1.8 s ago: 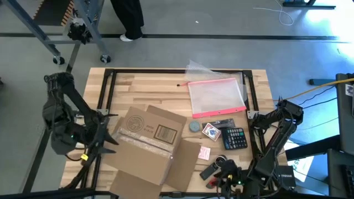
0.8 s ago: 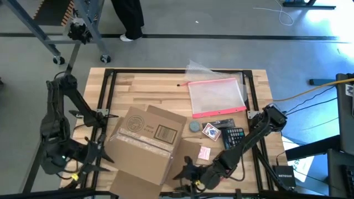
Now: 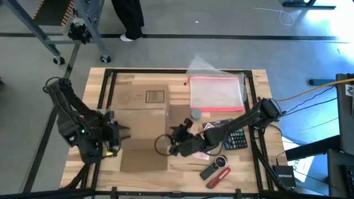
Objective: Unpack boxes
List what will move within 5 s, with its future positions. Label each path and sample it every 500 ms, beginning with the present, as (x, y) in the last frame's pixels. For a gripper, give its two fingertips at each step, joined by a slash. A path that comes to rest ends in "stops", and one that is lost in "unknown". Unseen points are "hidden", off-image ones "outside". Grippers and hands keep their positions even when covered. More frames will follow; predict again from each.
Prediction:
cardboard box: (146, 125) (147, 117) (149, 108) stops
red utility knife: (218, 177) (218, 177) (218, 177) (218, 177) (218, 177) (212, 177) hidden (182, 164) (186, 166) (183, 168) (182, 168)
pink and white card box: (201, 152) (201, 152) (201, 152) (201, 152) (201, 152) (202, 151) (202, 150) (202, 150) (202, 148) (202, 144) (202, 144)
round black jar with silver rim: (221, 161) (221, 161) (221, 161) (221, 161) (221, 161) (221, 161) hidden (223, 175) hidden hidden hidden
robot's left gripper: (131, 127)/(132, 134) (134, 106)/(136, 111) (141, 131)/(141, 138) (154, 166)/(153, 173) (166, 174)/(165, 181) (169, 171)/(169, 177) (173, 165)/(173, 170) (177, 160)/(177, 166) (176, 157)/(176, 162) (177, 173)/(176, 179) (173, 169)/(172, 174)
robot's right gripper: (165, 133)/(169, 127) (175, 118)/(179, 112) (181, 146)/(183, 138) (206, 185)/(207, 177) (220, 189)/(220, 181) (203, 181)/(205, 174) (182, 167)/(183, 160) (187, 176)/(188, 168) (189, 177)/(192, 171) (186, 164)/(188, 157) (189, 171)/(191, 164)

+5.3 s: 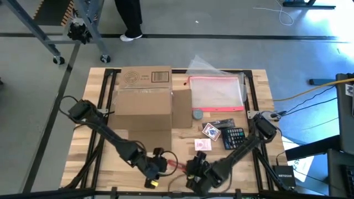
red utility knife: (178, 166) (178, 166) (179, 165) (179, 164) (179, 164) (179, 163) (176, 163) (183, 129) (190, 94) (190, 82) (187, 81)
robot's left gripper: (167, 169)/(165, 175) (165, 170)/(164, 176) (167, 168)/(166, 174) (169, 166)/(168, 172) (169, 167)/(168, 173) (169, 167)/(168, 173) (164, 162)/(163, 168) (157, 127)/(157, 134) (159, 101)/(161, 107) (157, 90)/(159, 95) (160, 90)/(162, 95)
robot's right gripper: (183, 171)/(187, 162) (182, 174)/(186, 163) (182, 170)/(185, 159) (181, 170)/(184, 159) (181, 166)/(184, 158) (181, 164)/(183, 159) (180, 166)/(181, 161) (187, 138)/(188, 132) (196, 94)/(199, 89) (194, 84)/(195, 79) (191, 84)/(192, 78)

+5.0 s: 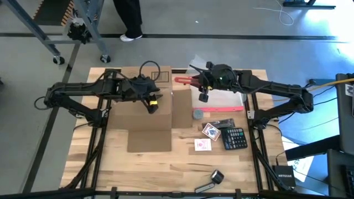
red utility knife: (187, 81) (185, 81) (185, 81) (183, 83) (182, 86) (182, 86) (183, 84) (185, 85) (192, 129) (192, 136) (191, 142)
robot's left gripper: (160, 90)/(162, 95) (159, 90)/(162, 95) (159, 90)/(162, 95) (160, 91)/(163, 95) (164, 93)/(165, 98) (158, 114)/(159, 120) (163, 107)/(164, 113) (165, 104)/(167, 110) (166, 100)/(168, 106) (166, 103)/(168, 108) (163, 109)/(164, 116)
robot's right gripper: (191, 84)/(192, 78) (188, 84)/(190, 79) (189, 84)/(190, 79) (187, 87)/(188, 81) (186, 92)/(186, 87) (186, 92)/(186, 86) (186, 90)/(187, 85) (188, 94)/(188, 89) (187, 102)/(187, 99) (197, 108)/(197, 104) (193, 133)/(194, 125)

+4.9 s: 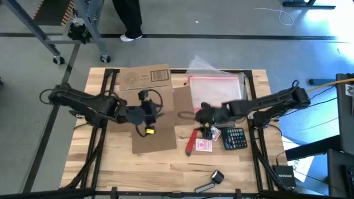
red utility knife: (191, 142) (191, 142) (191, 143) (190, 142) (189, 142) (189, 148) (191, 149) (191, 149) (192, 148) (192, 150) (193, 154)
robot's left gripper: (163, 105)/(164, 112) (161, 137)/(160, 143) (162, 145)/(162, 151) (180, 143)/(181, 149) (188, 148)/(188, 153) (184, 152)/(185, 157) (186, 145)/(185, 150) (186, 144)/(184, 149) (186, 144)/(185, 147) (185, 148)/(185, 148) (186, 147)/(186, 147)
robot's right gripper: (194, 129)/(194, 120) (194, 145)/(194, 138) (192, 141)/(194, 134) (193, 142)/(195, 135) (192, 138)/(193, 131) (193, 145)/(194, 138) (193, 150)/(194, 143) (193, 148)/(195, 141) (192, 147)/(194, 140) (193, 152)/(194, 145) (195, 155)/(195, 147)

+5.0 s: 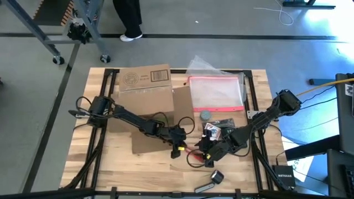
red utility knife: (193, 154) (192, 153) (192, 153) (191, 152) (190, 152) (190, 152) (190, 152) (190, 152) (188, 154) (188, 147) (190, 114)
robot's left gripper: (186, 147)/(186, 147) (189, 147)/(187, 153) (189, 146)/(186, 154) (187, 146)/(186, 153) (187, 147)/(187, 154) (188, 147)/(187, 155) (188, 147)/(187, 155) (188, 148)/(187, 156) (182, 149)/(181, 157) (170, 136)/(170, 146) (163, 114)/(164, 125)
robot's right gripper: (195, 155)/(195, 147) (197, 160)/(198, 153) (192, 158)/(194, 151) (192, 158)/(194, 151) (191, 157)/(194, 148) (191, 155)/(195, 147) (190, 154)/(193, 147) (190, 153)/(192, 148) (189, 155)/(191, 150) (191, 153)/(193, 148) (193, 123)/(194, 117)

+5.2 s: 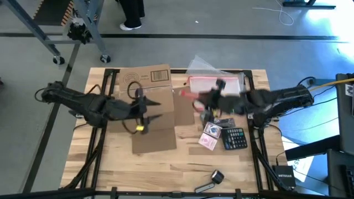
red utility knife: (191, 95) (193, 80) (186, 84) (186, 83) (186, 82) (185, 81) (185, 81) (183, 81) (183, 81) (183, 80) (182, 92)
robot's left gripper: (160, 104)/(162, 114) (155, 105)/(157, 114) (154, 107)/(156, 116) (158, 106)/(160, 115) (158, 107)/(160, 116) (158, 107)/(160, 116) (158, 107)/(160, 116) (158, 107)/(160, 116) (163, 105)/(165, 114) (166, 101)/(168, 110) (167, 99)/(169, 107)
robot's right gripper: (197, 100)/(199, 94) (195, 83)/(196, 77) (190, 86)/(190, 80) (187, 84)/(188, 79) (188, 83)/(188, 78) (189, 83)/(190, 78) (188, 83)/(189, 78) (185, 84)/(186, 79) (184, 86)/(185, 81) (184, 88)/(184, 82) (185, 100)/(184, 96)

